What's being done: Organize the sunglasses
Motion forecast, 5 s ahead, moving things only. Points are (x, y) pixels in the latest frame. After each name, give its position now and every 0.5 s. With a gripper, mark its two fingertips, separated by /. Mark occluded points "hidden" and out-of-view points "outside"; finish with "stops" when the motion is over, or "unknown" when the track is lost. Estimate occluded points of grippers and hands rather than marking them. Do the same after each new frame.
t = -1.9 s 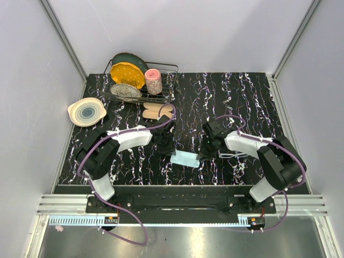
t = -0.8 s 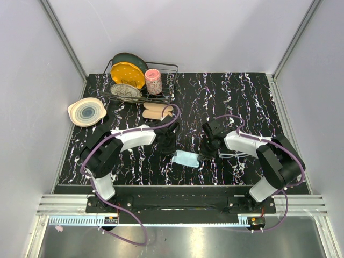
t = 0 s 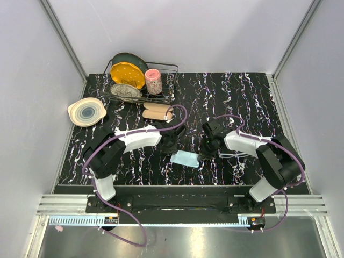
light blue cleaning cloth: (185, 159) (185, 159) (185, 159) (185, 159) (180, 147) (168, 128) (159, 116) stops
robot's left gripper: (170, 153)/(174, 154) (171, 154)/(175, 155) (174, 155)/(175, 155) (174, 154)/(174, 154) (171, 143)/(171, 143) (158, 126)/(158, 126) (150, 112)/(150, 112) (147, 111)/(147, 111) stops
robot's right gripper: (198, 159)/(198, 159) (198, 159)/(198, 159) (198, 159)/(198, 159) (197, 158)/(197, 158) (191, 145)/(191, 145) (179, 125)/(179, 125) (169, 112)/(169, 112) stops

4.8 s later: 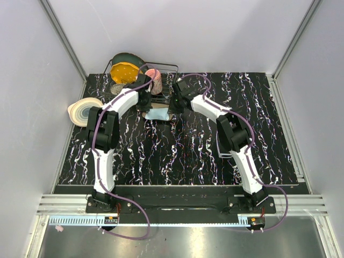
robot's left gripper: (147, 112)/(147, 112) (146, 112)/(146, 112) (144, 112)/(144, 112) (145, 113)/(145, 113) (144, 113)/(144, 113) (141, 113)/(145, 113) (142, 114)/(145, 114) stops

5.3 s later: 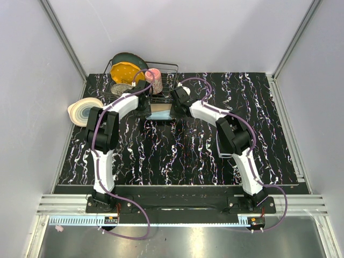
light blue cleaning cloth: (160, 115) (160, 115) (161, 116) (161, 118) (162, 120) (166, 123) stops
black glasses case with tan lining: (160, 112) (160, 112) (161, 113) (161, 115) (162, 117) (165, 120) stops
robot's left gripper: (140, 117)/(147, 116) (142, 117)/(147, 117) (143, 118)/(147, 117) (143, 120)/(147, 119) (147, 123)/(152, 122) (152, 128)/(155, 127) (153, 128)/(156, 128) (153, 128)/(156, 128) (152, 129)/(156, 128) (150, 125)/(154, 124) (163, 123)/(164, 123)
robot's right gripper: (172, 116)/(172, 116) (172, 117)/(174, 118) (171, 112)/(172, 112) (170, 119)/(171, 119) (172, 121)/(173, 121) (176, 123)/(177, 123) (174, 118)/(175, 119) (174, 120)/(175, 120) (178, 124)/(178, 124) stops

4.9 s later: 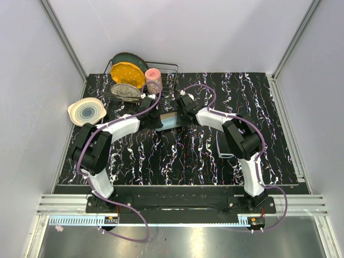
robot's left gripper: (161, 126)/(162, 126) (163, 128)/(163, 128) (158, 128)/(159, 128) (158, 127)/(162, 126) (159, 127)/(161, 126) (158, 127)/(160, 126) (158, 125)/(161, 125) (157, 125)/(160, 125) (156, 125)/(160, 124) (154, 122)/(161, 120) (148, 121)/(156, 118)
robot's right gripper: (178, 124)/(178, 124) (178, 124)/(178, 124) (178, 124)/(179, 124) (179, 124)/(179, 124) (176, 119)/(177, 119) (173, 118)/(174, 118) (172, 122)/(173, 123) (175, 118)/(176, 119) (178, 119)/(178, 119) (178, 119)/(178, 119) (176, 125)/(176, 125)

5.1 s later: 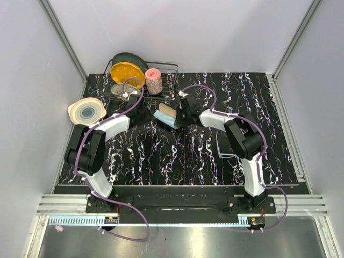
light blue cleaning cloth: (166, 119) (166, 122) (166, 124) stops
black glasses case with tan lining: (167, 116) (166, 118) (166, 120) stops
robot's left gripper: (147, 121)/(154, 117) (149, 118)/(152, 116) (152, 121)/(153, 121) (150, 124)/(152, 123) (147, 127)/(154, 123) (149, 127)/(155, 124) (153, 128)/(154, 128) stops
robot's right gripper: (175, 124)/(176, 124) (176, 124)/(177, 124) (177, 124)/(178, 123) (177, 122)/(178, 122) (178, 123)/(179, 123) (178, 123)/(179, 123) (178, 123)/(179, 122) (177, 119)/(179, 118) (164, 124)/(164, 124) stops

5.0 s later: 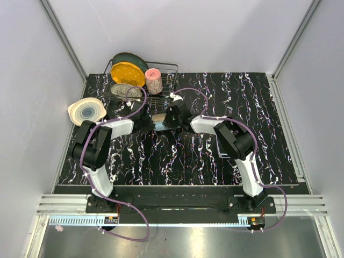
robot's right gripper: (164, 123)/(165, 123) (166, 122)/(169, 122) (175, 120)/(178, 120) (177, 118)/(180, 118) (172, 121)/(173, 121) (175, 124)/(175, 124) (180, 123)/(181, 123) (180, 117)/(182, 117) (176, 123)/(180, 123) (171, 131)/(174, 132) (168, 126)/(172, 129)

